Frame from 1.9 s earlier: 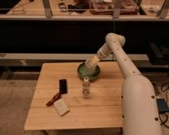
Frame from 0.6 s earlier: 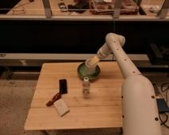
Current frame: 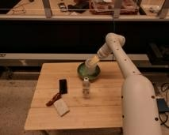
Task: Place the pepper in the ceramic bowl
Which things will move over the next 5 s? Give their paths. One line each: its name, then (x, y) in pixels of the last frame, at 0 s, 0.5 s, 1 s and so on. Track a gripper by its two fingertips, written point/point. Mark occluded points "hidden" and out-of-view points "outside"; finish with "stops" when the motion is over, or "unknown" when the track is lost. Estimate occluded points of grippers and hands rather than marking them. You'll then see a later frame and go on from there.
robot's right gripper: (91, 64)/(100, 58) (88, 61)/(96, 52) (77, 69)/(80, 52) (75, 91)/(71, 70) (67, 96)/(59, 77) (54, 102)/(38, 89) (52, 103)/(36, 91) (56, 102)/(41, 91) (58, 97)/(42, 88) (59, 98)/(42, 91) (61, 97)/(43, 91)

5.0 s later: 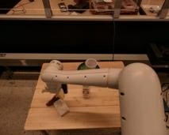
dark red pepper: (54, 100) (54, 100) (54, 100) (54, 100) (54, 100) (54, 100) (54, 100) (54, 100) (54, 100) (56, 101) (63, 102)
beige rectangular sponge: (62, 107) (62, 107) (62, 107) (62, 107) (62, 107) (62, 107) (62, 107) (62, 107) (61, 107) (63, 109) (67, 111)
robot's right gripper: (61, 97)/(43, 91) (61, 97)/(43, 91) (64, 94)/(48, 88) (65, 93)/(50, 88) (64, 94)/(48, 88) (64, 95)/(48, 89) (63, 96)/(46, 90) (62, 97)/(45, 92) (62, 99)/(47, 95) (57, 99)/(52, 97) (62, 99)/(61, 99)

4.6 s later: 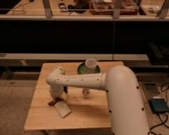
dark red pepper: (56, 101) (65, 102) (74, 103) (82, 104) (89, 104) (90, 104) (98, 98) (108, 85) (111, 79) (111, 80) (103, 80)
beige rectangular sponge: (63, 109) (68, 112) (72, 114) (74, 116) stops
robot's right gripper: (57, 98)/(54, 97) (63, 100)/(62, 100) (76, 101)/(75, 101) (84, 102)/(83, 102) (92, 103)/(91, 102) (93, 103)/(92, 102) (100, 97)/(99, 96) (115, 82)/(114, 81) (116, 78)/(116, 77) (116, 79)/(116, 78) (106, 80)/(106, 79)

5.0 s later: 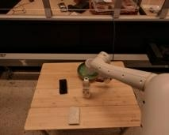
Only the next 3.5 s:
dark red pepper: (103, 80) (99, 77) (95, 75) (93, 73) (93, 72) (92, 73) (92, 75) (91, 76)
robot's right gripper: (106, 80)/(106, 79) (103, 76)/(103, 76) (98, 75)/(98, 74) (97, 75)/(97, 74) (96, 74)/(96, 74) (95, 78)/(96, 72) (95, 81)/(96, 68) (95, 82)/(96, 69)

